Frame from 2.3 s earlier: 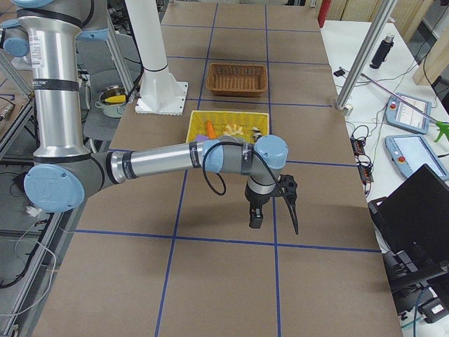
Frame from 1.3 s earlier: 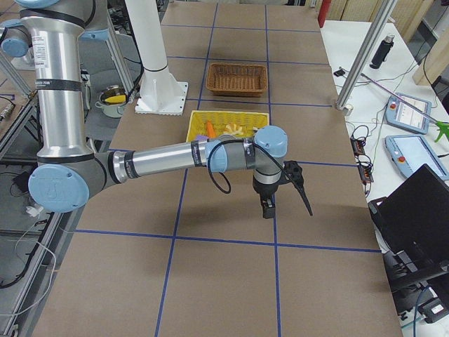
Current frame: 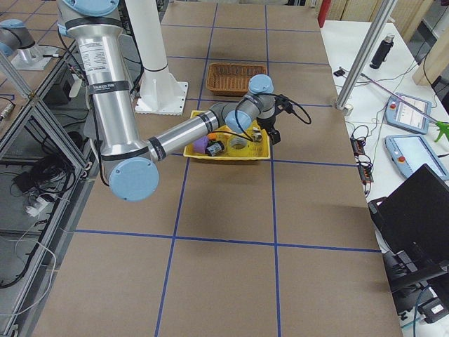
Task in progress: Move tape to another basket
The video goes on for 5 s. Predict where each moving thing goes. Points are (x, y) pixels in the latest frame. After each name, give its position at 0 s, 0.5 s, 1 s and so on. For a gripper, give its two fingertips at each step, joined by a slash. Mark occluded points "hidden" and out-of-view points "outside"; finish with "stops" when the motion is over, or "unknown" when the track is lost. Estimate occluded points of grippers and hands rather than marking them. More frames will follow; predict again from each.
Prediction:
yellow tape roll: (238, 143) (238, 143) (238, 143) (238, 143) (252, 136) (268, 125) (276, 99) (269, 80) (263, 61) (257, 45) (255, 44)
robot's left gripper: outside outside outside outside outside outside outside (277, 5)/(271, 5) (272, 18)/(266, 14) (262, 36)/(255, 29) (258, 38)/(252, 30)
robot's right gripper: (264, 130)/(275, 144) (250, 136)/(260, 147) (241, 146)/(251, 156) (242, 148)/(246, 152) (255, 144)/(257, 146) (274, 130)/(277, 133) (280, 104)/(282, 107) (274, 83)/(276, 87) (263, 61)/(265, 64) (253, 53)/(255, 56) (251, 51)/(252, 54)

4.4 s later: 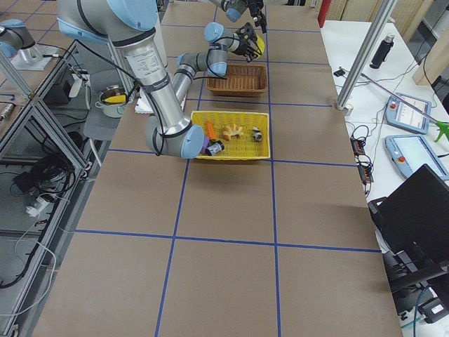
yellow tape roll: (257, 46) (255, 44) (253, 43) (252, 43) (247, 44) (241, 47) (238, 57) (235, 67) (237, 71) (239, 75) (240, 77)
robot's left gripper: (264, 34)/(257, 28) (259, 37)/(252, 30) (255, 41)/(249, 34) (252, 44)/(248, 39) (251, 43)/(247, 39) (246, 46)/(246, 41) (240, 58)/(241, 53) (238, 67)/(239, 63) (241, 71)/(241, 68) (243, 74)/(243, 71) (243, 77)/(242, 74)
robot's right gripper: (255, 53)/(257, 57) (251, 52)/(252, 55) (251, 49)/(252, 53) (249, 46)/(253, 53) (254, 51)/(260, 66) (278, 85)/(282, 100) (288, 132)/(296, 148) (273, 180)/(283, 199) (252, 208)/(259, 231) (249, 212)/(255, 236) (248, 213)/(254, 237)

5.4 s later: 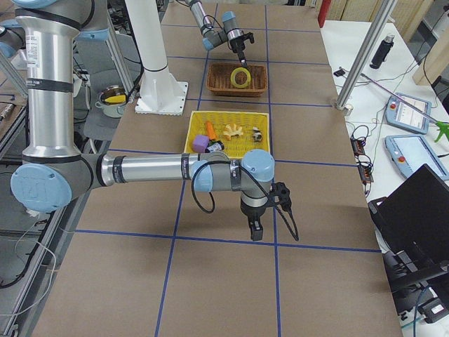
robot's left gripper: (246, 73)/(245, 69) (258, 61)/(255, 58) (273, 40)/(270, 41) (280, 15)/(276, 21) (274, 2)/(270, 9) outside outside outside/(259, 0) stops
robot's right gripper: (248, 213)/(254, 237) (247, 215)/(253, 239) (244, 219)/(249, 243) (244, 219)/(249, 243) (244, 219)/(249, 243) (244, 221)/(249, 245) (242, 225)/(246, 249) (241, 227)/(245, 251) (242, 226)/(246, 250) (244, 223)/(248, 247) (244, 221)/(249, 245)

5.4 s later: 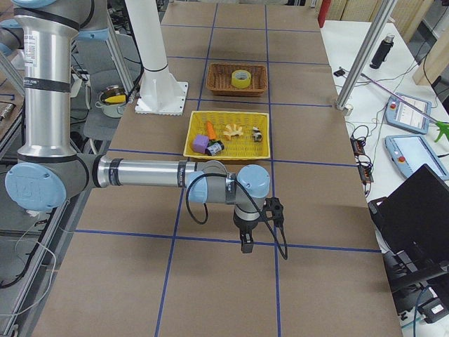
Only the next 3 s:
robot's right gripper: (240, 224)/(244, 249) (231, 232)/(234, 257) (230, 231)/(233, 256) (233, 229)/(235, 255) stops

